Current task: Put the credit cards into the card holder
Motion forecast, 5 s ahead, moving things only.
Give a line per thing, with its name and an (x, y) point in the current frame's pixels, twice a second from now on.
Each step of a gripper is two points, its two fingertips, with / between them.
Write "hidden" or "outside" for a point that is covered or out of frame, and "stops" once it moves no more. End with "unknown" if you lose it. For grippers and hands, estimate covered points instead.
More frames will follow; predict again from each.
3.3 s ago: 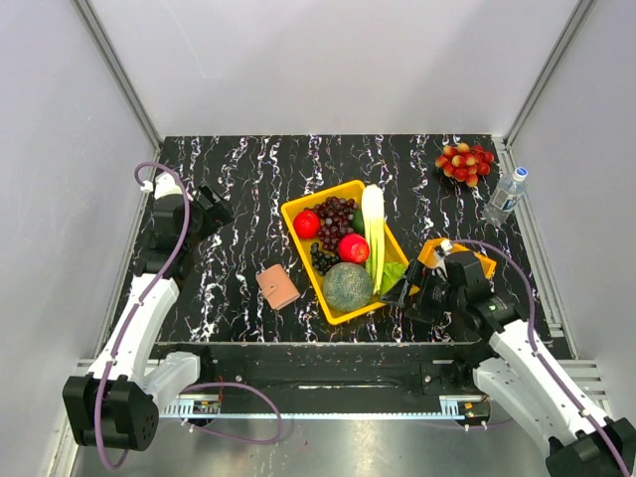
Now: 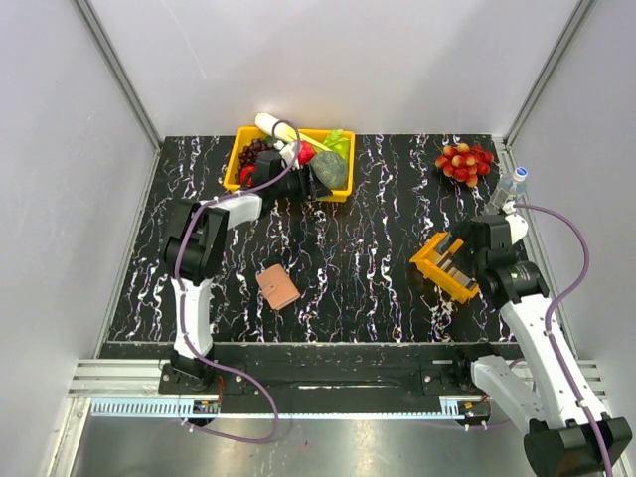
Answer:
small orange card bin: (451, 266) (451, 266) (451, 266) (448, 264) (436, 253) (421, 243) (405, 242) (395, 241) stops
gold credit card: (447, 262) (447, 262) (447, 262) (445, 260) (433, 249) (418, 241) (401, 242) (390, 243) (390, 243) (391, 243) hidden
robot's left gripper: (318, 195)/(330, 192) (308, 219)/(323, 218) (296, 212)/(315, 211) (293, 214)/(312, 214) (291, 215)/(311, 214) (289, 218)/(310, 218) (284, 222)/(305, 223) (269, 250)/(292, 249) (250, 270)/(277, 265) (252, 278)/(274, 272) (254, 289)/(269, 284)
robot's right gripper: (441, 246)/(469, 266) (477, 244)/(496, 274) (476, 266)/(491, 291) (473, 269)/(483, 280) (462, 264)/(468, 268) (445, 251)/(447, 252) (427, 235)/(429, 235) (420, 229)/(423, 227) (417, 234)/(429, 225) (386, 199)/(397, 196) (314, 262)/(323, 265)

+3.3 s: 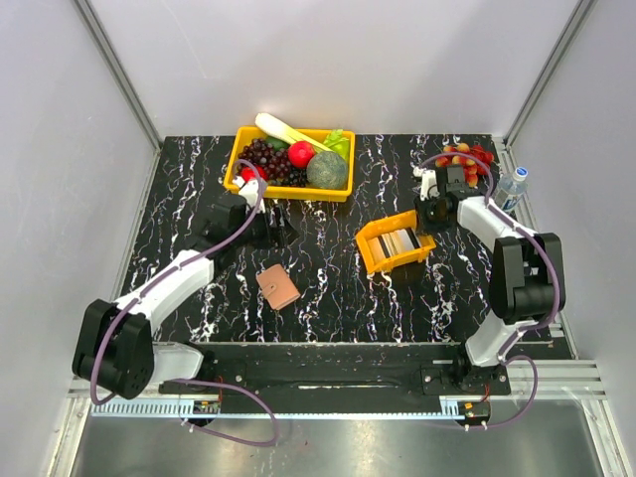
pink leather card holder: (278, 286) (278, 286) (278, 286) (278, 286) (281, 287) (286, 287) (289, 288) (305, 287) (330, 285) (338, 292) (340, 292)
robot's left gripper: (275, 234)/(298, 234) (257, 267)/(283, 263) (248, 277)/(275, 271) (254, 286)/(269, 281) (260, 285)/(275, 281) (273, 280)/(279, 278) (276, 280)/(279, 279) (273, 280)/(291, 279) (297, 278)/(316, 286) (323, 284)/(335, 293) (329, 291)/(340, 298)
robot's right gripper: (418, 233)/(420, 233) (418, 233)/(423, 230) (420, 213)/(436, 204) (322, 248)/(331, 247) (298, 264)/(307, 267) (291, 274)/(299, 278) (292, 280)/(293, 280) (313, 274)/(313, 274) (328, 279)/(328, 279) (332, 283)/(332, 283) (333, 284)/(333, 284)

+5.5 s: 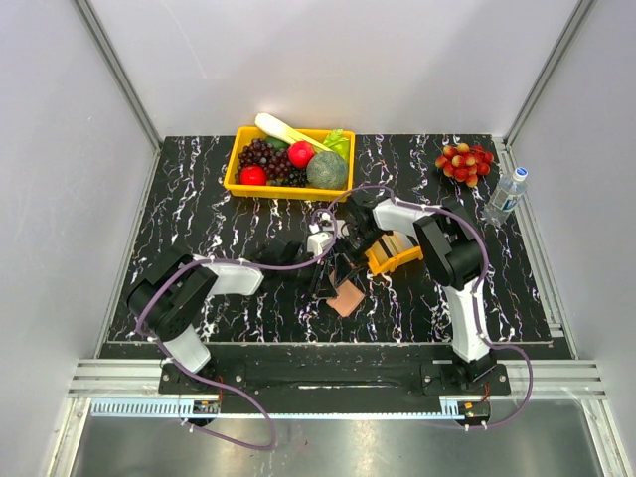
pink leather card holder: (343, 294) (343, 295) (343, 295) (342, 296) (340, 297) (336, 282) stops
robot's left gripper: (335, 293)/(338, 295) (335, 295)/(339, 298) (336, 296)/(337, 296) (338, 297)/(338, 297) (341, 313)/(341, 313) (325, 310)/(329, 313) (287, 280)/(312, 283) (296, 287)/(320, 284) (296, 297)/(319, 288) (299, 298)/(319, 287) (310, 301)/(321, 293)
robot's right gripper: (337, 286)/(337, 286) (337, 286)/(337, 286) (338, 286)/(338, 286) (338, 286)/(338, 286) (338, 285)/(338, 285) (328, 268)/(335, 267) (338, 252)/(344, 250) (334, 270)/(334, 270) (329, 289)/(329, 289) (326, 295)/(326, 295) (325, 294)/(325, 294)

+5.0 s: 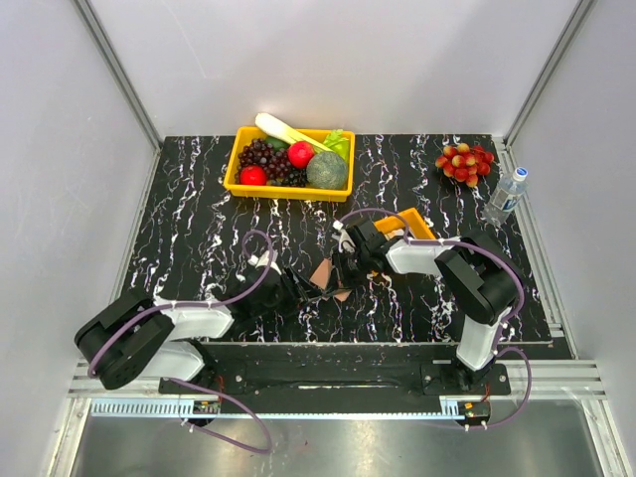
pink leather card holder: (333, 280) (333, 280) (332, 279) (315, 283) (321, 279) (318, 279) (321, 279) stops
robot's left gripper: (311, 301)/(321, 293) (321, 299)/(325, 295) (321, 294)/(321, 294) (315, 270)/(315, 270) (302, 271)/(302, 271) (277, 279)/(278, 279) (286, 247)/(305, 251) (287, 220)/(316, 223) (329, 237)/(353, 236) (349, 248)/(365, 245) (359, 252)/(368, 250)
robot's right gripper: (325, 294)/(325, 294) (325, 294)/(325, 294) (322, 286)/(328, 285) (324, 264)/(334, 263) (334, 272)/(340, 271) (339, 263)/(345, 263) (378, 223)/(390, 224) (374, 238)/(385, 239) (382, 238)/(394, 238) (383, 242)/(390, 243) (383, 243)/(385, 243)

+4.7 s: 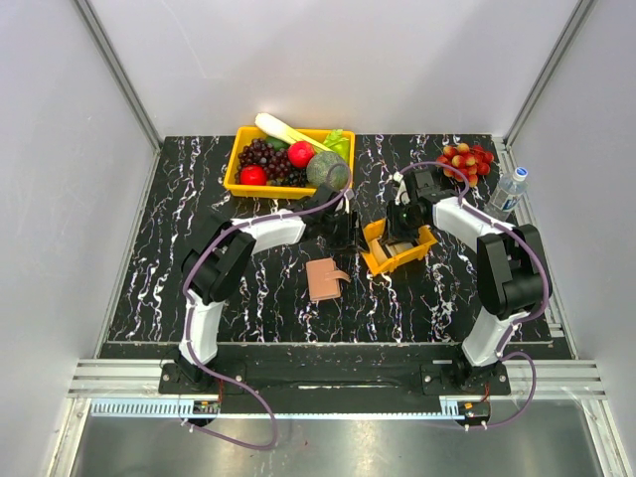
robot's right gripper: (382, 243)/(387, 243) (381, 242)/(382, 242) (375, 243)/(377, 244) (374, 246)/(376, 247) (373, 249)/(374, 249) (371, 247)/(371, 247) (373, 247)/(374, 247) (377, 244)/(377, 244) (380, 244)/(380, 244) (380, 246)/(380, 245) (384, 229)/(384, 229)

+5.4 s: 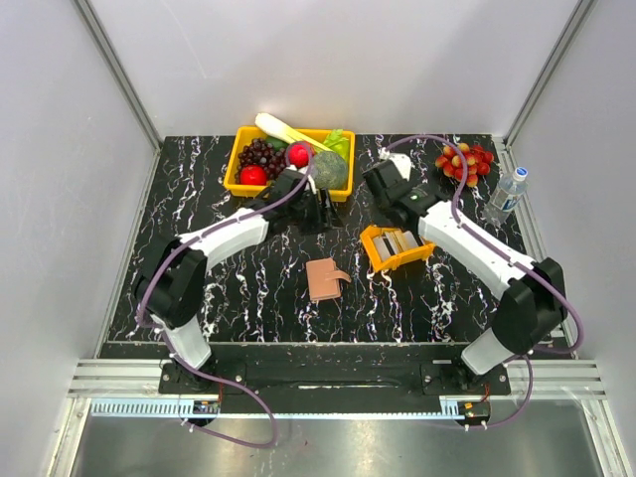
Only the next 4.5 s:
pink leather card holder: (324, 279) (324, 279) (324, 279) (324, 279) (324, 279) (324, 279) (320, 281) (312, 285) (307, 287) (302, 289)
gold credit card: hidden hidden (333, 252) (344, 255) (348, 253) (343, 258) (337, 265) (324, 266) (309, 269) (295, 277)
robot's left gripper: (326, 229)/(341, 225) (274, 237)/(301, 228) (266, 256)/(294, 246) (274, 260)/(299, 253) (279, 260)/(304, 255) (281, 259)/(306, 254) (281, 259)/(306, 254) (282, 257)/(307, 251) (269, 255)/(291, 247) (249, 268)/(268, 258)
robot's right gripper: (383, 218)/(383, 218) (358, 221)/(358, 221) (334, 251)/(334, 251) (354, 252)/(354, 252) (354, 246)/(354, 246) (348, 259)/(348, 259) (341, 264)/(341, 264) (327, 265)/(327, 265) (318, 271)/(318, 271) (300, 274)/(300, 274)

